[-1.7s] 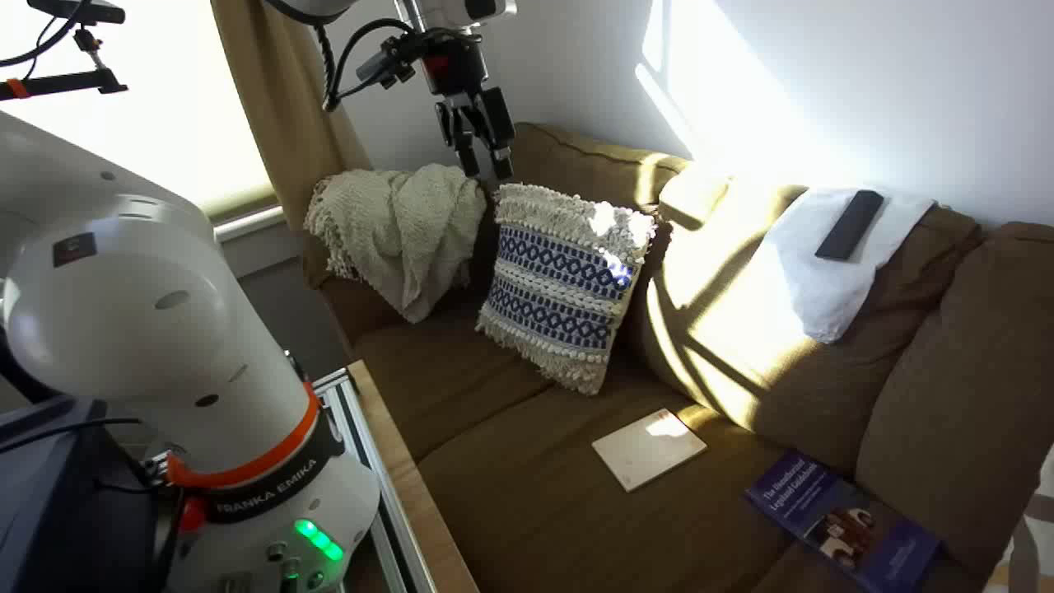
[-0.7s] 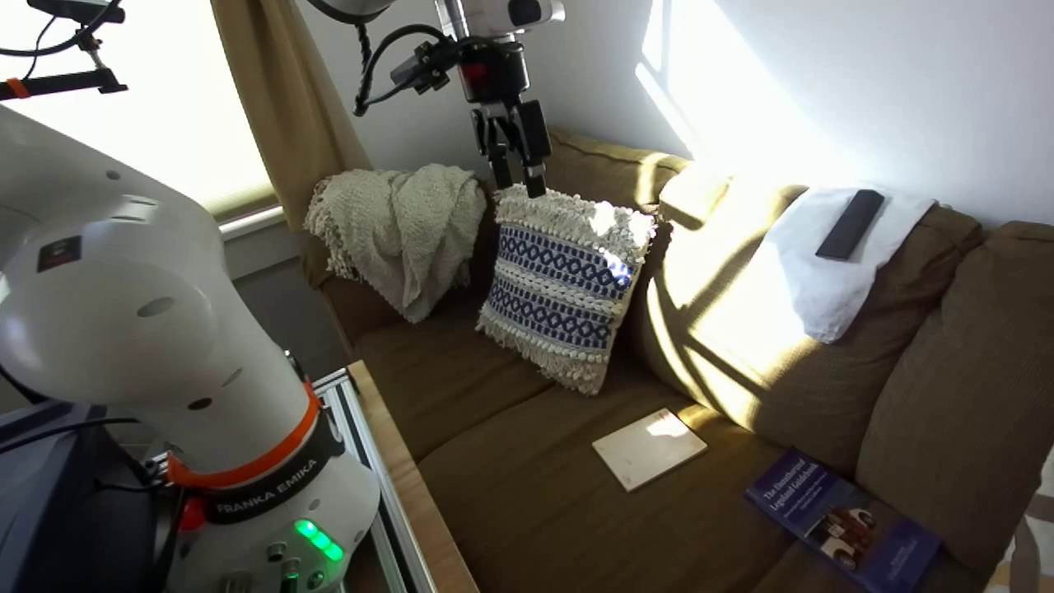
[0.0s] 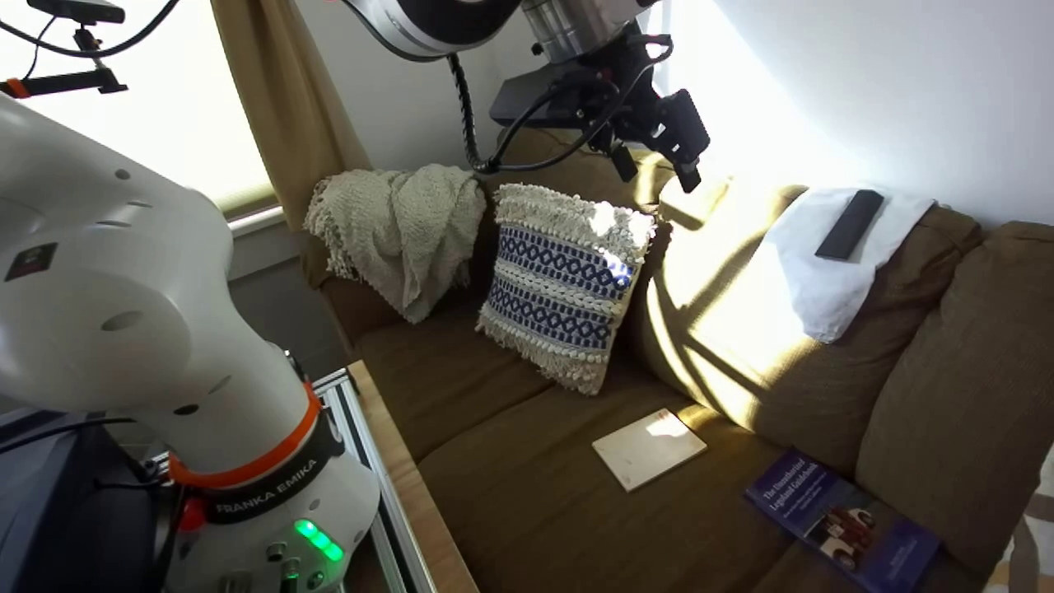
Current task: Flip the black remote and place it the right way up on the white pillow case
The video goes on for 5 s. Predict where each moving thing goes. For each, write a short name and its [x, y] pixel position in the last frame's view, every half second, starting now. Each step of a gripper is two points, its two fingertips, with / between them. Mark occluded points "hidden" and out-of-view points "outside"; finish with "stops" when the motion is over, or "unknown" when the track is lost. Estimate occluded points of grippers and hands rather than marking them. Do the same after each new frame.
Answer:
gripper: [691, 186]/[633, 179] [697, 188]/[638, 180] [797, 207]/[725, 196] [822, 245]/[752, 227] [827, 242]/[757, 225] [848, 236]/[778, 223] [864, 249]/[797, 241] [867, 261]/[803, 252] [868, 268]/[806, 258] [867, 268]/[806, 257] [858, 262]/[808, 255]

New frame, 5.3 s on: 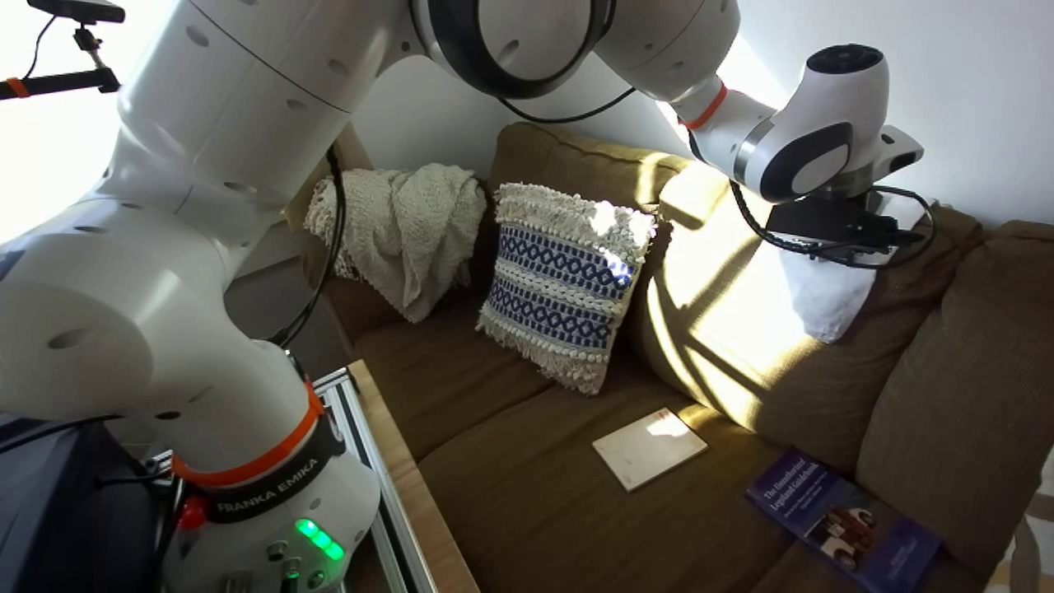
black remote: [850, 224] [851, 222] [852, 216] [853, 209] [853, 202] [851, 198] [845, 198] [835, 200] [826, 201] [818, 201] [815, 200]
gripper: [849, 263]/[817, 258] [862, 259]/[827, 256] [901, 236]/[863, 243] [903, 229]/[868, 243] [909, 213]/[879, 235] [915, 202]/[892, 229] [899, 200]/[879, 227] [871, 190]/[856, 218] [857, 189]/[844, 216] [838, 188]/[826, 214] [821, 187]/[810, 213]

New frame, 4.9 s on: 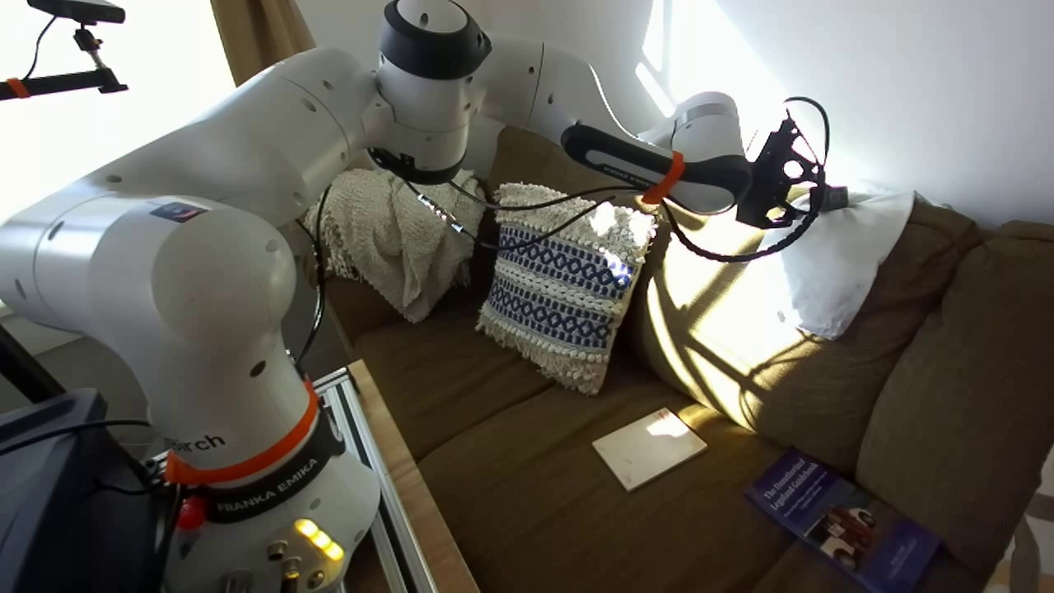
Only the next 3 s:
gripper: [824, 187]/[813, 213] [799, 202]/[788, 226] [798, 187]/[780, 227] [814, 179]/[784, 223] [821, 174]/[775, 212] [815, 176]/[757, 199] [813, 151]/[754, 158]

